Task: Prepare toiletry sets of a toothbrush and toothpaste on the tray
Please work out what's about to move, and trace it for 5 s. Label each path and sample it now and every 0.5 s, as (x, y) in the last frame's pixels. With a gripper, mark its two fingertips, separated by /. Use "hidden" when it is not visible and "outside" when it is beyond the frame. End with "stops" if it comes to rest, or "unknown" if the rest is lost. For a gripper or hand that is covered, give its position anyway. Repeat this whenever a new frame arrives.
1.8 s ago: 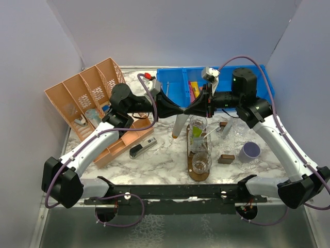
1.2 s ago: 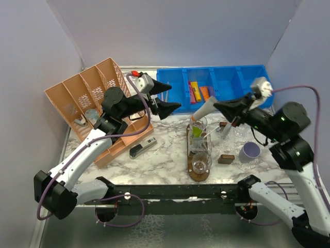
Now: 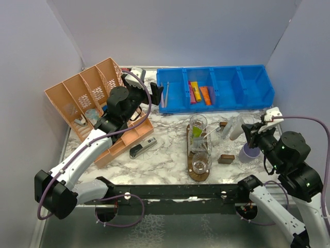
white toothpaste tube with orange cap: (238, 129) (232, 133) (234, 130) (236, 144) (238, 141) (234, 133) (232, 132) (231, 132) (231, 134) (231, 137) (231, 137)
robot's right gripper: (242, 124)/(243, 124) (232, 129)/(233, 128) (241, 120)/(242, 120) (246, 132)/(247, 132) (249, 130)/(250, 131) (244, 124)/(245, 125) (241, 124)/(242, 124) (240, 124)/(241, 124) (237, 123)/(240, 124) (235, 123)/(240, 123) (227, 120)/(239, 120)

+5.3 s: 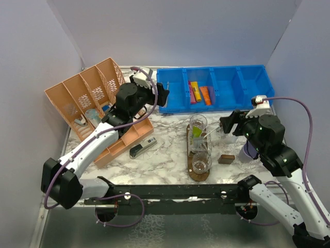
grey toothbrush: (167, 95) hidden (167, 95) (167, 95) (167, 95) (169, 95) (172, 95) (172, 94) (172, 93) (172, 87) (173, 84)
robot's left gripper: (152, 85)/(169, 90) (158, 94)/(171, 98) (168, 89)/(175, 92) (169, 88)/(175, 90) (164, 93)/(171, 95) (167, 96)/(174, 96) (172, 96)/(173, 96) (171, 96)/(172, 96) (171, 94)/(172, 94) (171, 85)/(171, 85) (172, 74)/(173, 74)
robot's right gripper: (221, 117)/(235, 117) (220, 116)/(236, 114) (223, 119)/(241, 114) (231, 123)/(251, 117) (229, 125)/(248, 119) (229, 125)/(248, 119) (229, 126)/(248, 120) (229, 125)/(249, 120) (230, 125)/(249, 120) (230, 125)/(249, 120) (220, 118)/(238, 113)

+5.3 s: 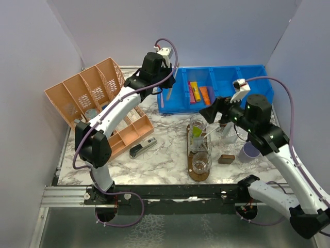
grey toothbrush: (173, 82) (175, 93) (177, 94) (177, 94) (180, 96) (183, 99) (203, 108) (224, 117) (240, 124) stops
robot's left gripper: (174, 81)/(175, 81) (176, 92)/(176, 93) (177, 94)/(178, 94) (178, 94)/(178, 95) (178, 95)/(178, 95) (170, 91)/(183, 101) (154, 86)/(171, 93) (152, 87)/(170, 94) (153, 88)/(170, 94) stops
robot's right gripper: (201, 110)/(216, 107) (187, 98)/(195, 98) (182, 92)/(188, 93) (178, 86)/(181, 86) (179, 86)/(179, 86) (188, 89)/(189, 89) (231, 91)/(232, 91) (267, 101)/(268, 101) (260, 102)/(261, 103) (260, 97)/(261, 98) (253, 103)/(255, 103)

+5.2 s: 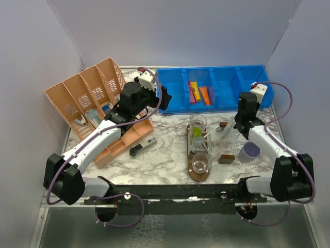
robot's left gripper: (155, 89)/(172, 96) (156, 90)/(173, 97) (158, 93)/(173, 98) (170, 90)/(175, 91) (165, 92)/(165, 92) (162, 93)/(162, 93) (161, 94)/(161, 94) (160, 91)/(160, 91) (165, 94)/(166, 95) (168, 95)/(171, 96) (157, 77)/(167, 80)
robot's right gripper: (250, 104)/(254, 106) (247, 97)/(261, 101) (247, 102)/(266, 106) (250, 107)/(268, 111) (249, 108)/(267, 112) stops

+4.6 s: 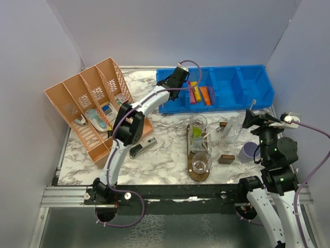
robot's left gripper: (167, 91)/(172, 93) (153, 78)/(164, 82) (155, 90)/(159, 90) (155, 88)/(158, 88) (155, 91)/(157, 92) (156, 85)/(158, 86) (154, 87)/(157, 88) (153, 90)/(156, 91) (153, 89)/(156, 90) (157, 83)/(160, 83) (156, 82)/(159, 82)

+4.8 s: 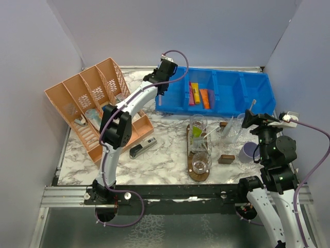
robot's left gripper: (156, 85)/(158, 85) (154, 86)/(156, 87) (154, 86)/(157, 86) (154, 89)/(156, 90) (155, 81)/(160, 82) (160, 88)/(160, 88) (158, 96)/(158, 96) (157, 98)/(157, 98) (160, 97)/(161, 97) (162, 92)/(165, 94) (161, 94)/(168, 96)

